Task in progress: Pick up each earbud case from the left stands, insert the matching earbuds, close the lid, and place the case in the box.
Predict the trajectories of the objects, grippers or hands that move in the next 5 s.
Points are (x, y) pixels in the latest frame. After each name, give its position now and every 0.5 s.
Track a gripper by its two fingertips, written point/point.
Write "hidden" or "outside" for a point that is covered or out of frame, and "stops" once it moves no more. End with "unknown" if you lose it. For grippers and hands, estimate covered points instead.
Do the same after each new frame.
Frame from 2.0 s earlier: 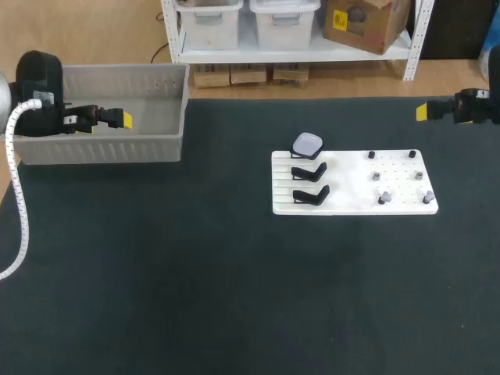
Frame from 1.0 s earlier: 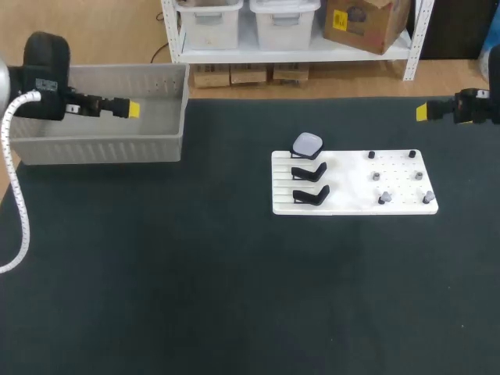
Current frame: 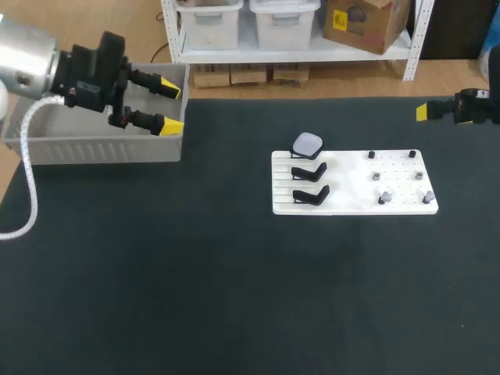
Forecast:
robot's left gripper: (177, 95)/(180, 127) (184, 95)/(179, 124) (211, 100)/(206, 130) (240, 107)/(233, 135) (257, 120)/(252, 142) (269, 126)/(266, 150) (284, 130)/(282, 147) (293, 138)/(291, 154) (297, 139)/(296, 152) (299, 140)/(299, 152) (302, 141)/(302, 153)

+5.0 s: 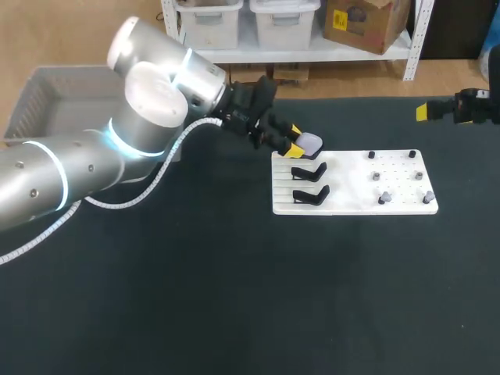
lavender earbud case: (307, 145) (307, 145) (309, 142) (308, 143) (307, 145) (306, 143) (306, 139) (306, 134) (305, 123) (305, 112) (301, 117)
robot's left gripper: (302, 141)/(302, 153) (305, 141)/(304, 153) (306, 143)/(305, 151) (304, 142)/(304, 150) (305, 137)/(304, 158) (301, 138)/(302, 159) (301, 144)/(302, 152) (301, 134)/(301, 141) (301, 110)/(300, 118) (301, 111)/(301, 120) (296, 116)/(296, 125)

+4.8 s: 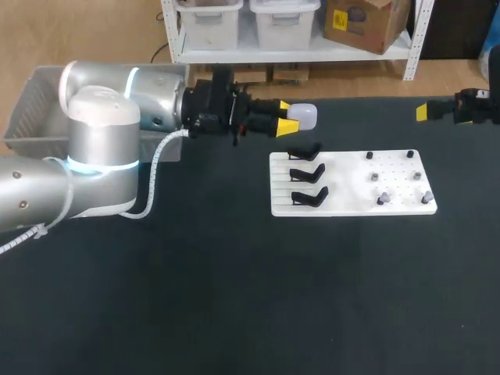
lavender earbud case: (302, 116) (299, 118) (305, 120) (309, 122) stops
robot's left gripper: (298, 115)/(298, 124) (296, 117)/(296, 126) (299, 118)/(298, 127) (307, 121)/(306, 130) stops
robot's right gripper: (420, 116)/(455, 119) (420, 116)/(455, 119) (394, 131)/(429, 131) (358, 146)/(394, 143) (330, 142)/(368, 140) (317, 138)/(357, 139) (314, 132)/(353, 136) (317, 124)/(356, 128) (322, 106)/(361, 106) (357, 149)/(400, 137) (406, 188)/(452, 167)

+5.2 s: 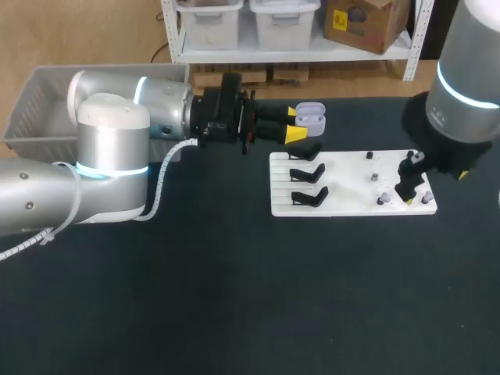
lavender earbud: (427, 197) (427, 197) (427, 197) (427, 197) (428, 197) (423, 192) (398, 172) (373, 152) (355, 144) (340, 137) (326, 125)
robot's right gripper: (409, 199)/(454, 176) (410, 205)/(442, 187) (419, 204)/(438, 193) (421, 202)/(436, 194) (422, 203)/(435, 195) (424, 200)/(432, 196) (411, 181)/(420, 176) (365, 152)/(375, 149) (362, 151)/(372, 149) (327, 138)/(337, 137) (325, 126)/(335, 127)

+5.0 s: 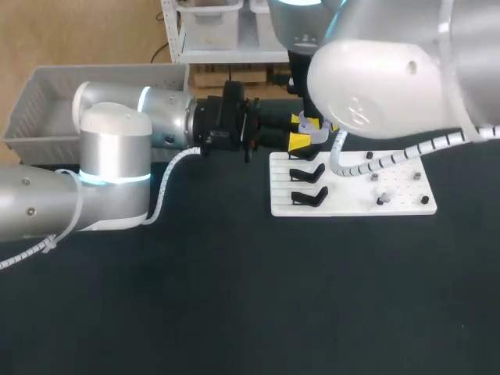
robot's right gripper: (325, 126)/(335, 127) (328, 125)/(339, 127) (323, 125)/(333, 128) (319, 118)/(328, 122) (321, 123)/(329, 128) (323, 122)/(332, 127) (326, 123)/(334, 127) (313, 117)/(341, 132) (312, 139)/(363, 154) (370, 177)/(401, 188) (383, 192)/(405, 201)

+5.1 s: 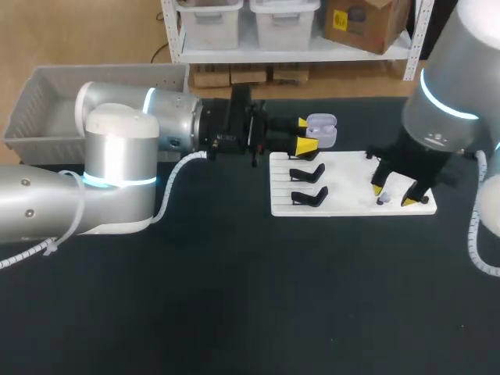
lavender earbud: (384, 198) (384, 198) (384, 196) (383, 187) (377, 172) (354, 132) (327, 121) (318, 120) stops
robot's right gripper: (381, 194)/(403, 203) (379, 197)/(399, 205) (381, 198)/(395, 204) (382, 199)/(391, 202) (377, 173)/(386, 176) (355, 132)/(365, 133) (320, 124)/(330, 123) (312, 121)/(322, 119) stops

